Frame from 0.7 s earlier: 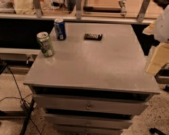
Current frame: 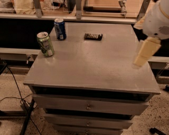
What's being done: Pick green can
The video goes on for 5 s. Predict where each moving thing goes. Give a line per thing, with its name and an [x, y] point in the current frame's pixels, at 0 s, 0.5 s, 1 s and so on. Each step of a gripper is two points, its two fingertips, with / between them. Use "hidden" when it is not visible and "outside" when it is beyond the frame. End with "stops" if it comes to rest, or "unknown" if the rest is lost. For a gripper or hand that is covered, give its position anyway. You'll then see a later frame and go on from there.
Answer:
robot gripper: [136, 67]/[135, 27] [112, 55]/[114, 19] [88, 42]/[94, 12] [83, 43]/[91, 14] [78, 44]/[89, 17] [74, 45]/[86, 19] [66, 43]/[79, 21] [55, 43]/[65, 20] [47, 45]/[57, 22] [42, 49]/[52, 27] [39, 48]/[49, 31]

